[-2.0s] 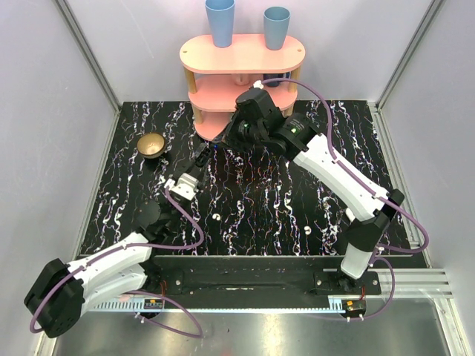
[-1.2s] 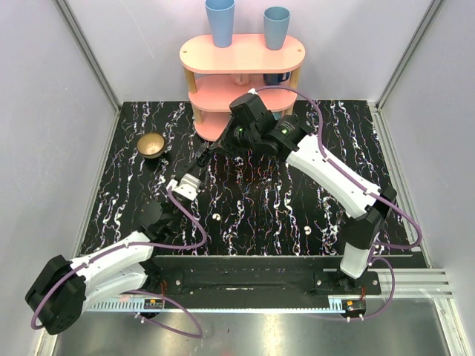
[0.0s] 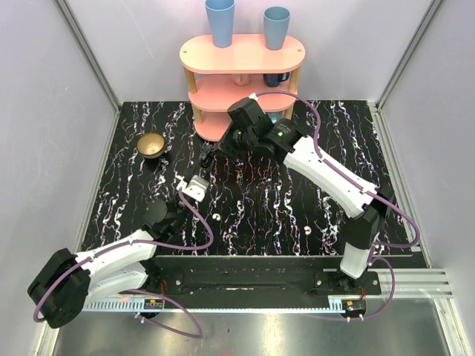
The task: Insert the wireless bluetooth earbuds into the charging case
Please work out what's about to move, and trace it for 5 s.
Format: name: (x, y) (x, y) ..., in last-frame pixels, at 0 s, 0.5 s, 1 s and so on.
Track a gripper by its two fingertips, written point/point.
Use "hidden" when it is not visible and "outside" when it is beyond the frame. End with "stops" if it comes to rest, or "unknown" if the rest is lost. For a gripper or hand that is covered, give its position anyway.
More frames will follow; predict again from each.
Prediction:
black charging case: (206, 157) (205, 157) (204, 156) (215, 161) (222, 165) (221, 164) (216, 159) (217, 158) (222, 161) (232, 169) (237, 174)
left gripper: (202, 154)/(211, 157) (201, 154)/(210, 157) (200, 152)/(209, 157) (213, 159)/(221, 166) (222, 163)/(230, 171) (221, 162)/(230, 170) (216, 157)/(225, 164) (217, 156)/(225, 164) (222, 159)/(228, 166) (233, 166)/(237, 173) (238, 171)/(241, 178)
right gripper: (211, 149)/(213, 152) (209, 147)/(213, 150) (213, 145)/(217, 149) (211, 140)/(216, 146) (209, 145)/(214, 150) (210, 149)/(214, 155) (216, 148)/(220, 154) (231, 146)/(235, 153) (258, 145)/(262, 153) (270, 150)/(274, 159) (275, 152)/(280, 162)

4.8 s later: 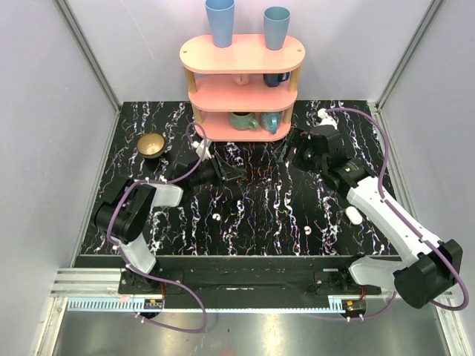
left gripper: (239, 169)/(242, 177) (237, 173)/(239, 181) (236, 173)/(235, 182) (229, 168)/(229, 181) (217, 160)/(221, 168) (211, 157)/(215, 161) stops
right gripper: (275, 152)/(279, 162) (277, 153)/(281, 163) (279, 153)/(284, 163) (292, 152)/(297, 161) (319, 162)/(328, 171) (341, 179)/(353, 199) (355, 186)/(359, 215) (357, 197)/(355, 223) (365, 205)/(357, 226) (362, 207)/(354, 225) (360, 208)/(354, 222)

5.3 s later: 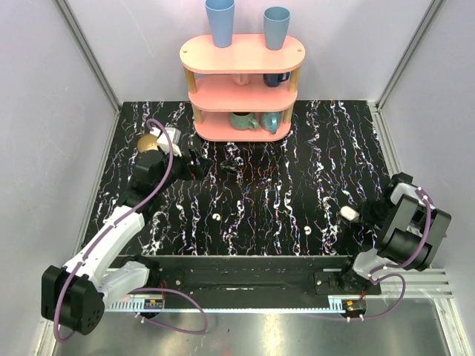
white charging case: (350, 214) (351, 183) (329, 144) (308, 135) (294, 136) (288, 137) (286, 137) stops
left gripper: (209, 158)/(213, 162) (212, 157)/(216, 163) (222, 152)/(230, 163) (241, 148)/(258, 162) (259, 141)/(278, 159) (266, 131)/(283, 149) (272, 132)/(286, 150) (274, 134)/(287, 148) (276, 133)/(289, 145) (277, 133)/(289, 144) (278, 133)/(287, 140)
right gripper: (358, 208)/(353, 221) (357, 177)/(356, 189) (332, 136)/(337, 149) (310, 128)/(315, 141) (297, 127)/(301, 142) (290, 128)/(295, 143) (288, 128)/(293, 143) stops

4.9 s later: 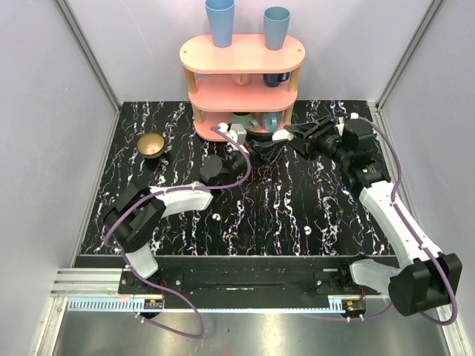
white charging case: (284, 136) (279, 136) (247, 136) (236, 157) (235, 159) (234, 154) (233, 151) (232, 149) stops
left gripper: (278, 133)/(287, 140) (274, 134)/(283, 140) (242, 135)/(251, 142) (230, 153)/(240, 164) (229, 154)/(238, 165) (228, 150)/(238, 160) (228, 148)/(237, 158) stops
right gripper: (285, 127)/(290, 142) (284, 126)/(290, 140) (278, 125)/(285, 130) (263, 142)/(266, 146) (249, 150)/(252, 154) (242, 145)/(247, 154) (238, 143)/(243, 154) (235, 145)/(240, 155) stops

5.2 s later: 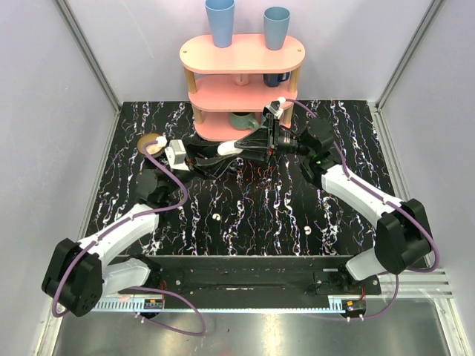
white charging case: (231, 148) (230, 148) (230, 149) (230, 150) (231, 151) (231, 152) (232, 154) (233, 156) (234, 162) (230, 163) (224, 162)
left gripper: (226, 145)/(237, 156) (226, 145)/(237, 155) (226, 146)/(237, 155) (226, 147)/(237, 156) (226, 149)/(237, 158) (227, 150)/(238, 159) (227, 151)/(239, 160) (228, 153)/(240, 164) (229, 160)/(240, 172) (227, 162)/(237, 172) (221, 162)/(231, 171)
right gripper: (235, 145)/(238, 154) (234, 145)/(238, 154) (233, 145)/(238, 155) (237, 147)/(242, 154) (244, 150)/(246, 154) (241, 151)/(244, 155) (239, 152)/(242, 155) (238, 150)/(242, 154) (237, 145)/(241, 149) (244, 140)/(248, 144) (280, 174)/(286, 180)

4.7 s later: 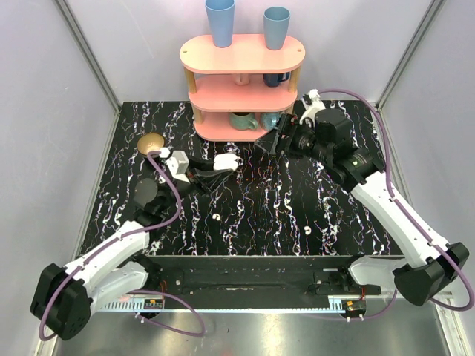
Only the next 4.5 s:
right gripper: (255, 142)/(258, 146) (305, 205)/(312, 211) (309, 227)/(315, 234) (309, 226)/(314, 234) (309, 226)/(313, 234) (308, 225)/(311, 233) (304, 225)/(307, 231) (302, 224)/(306, 230) stops

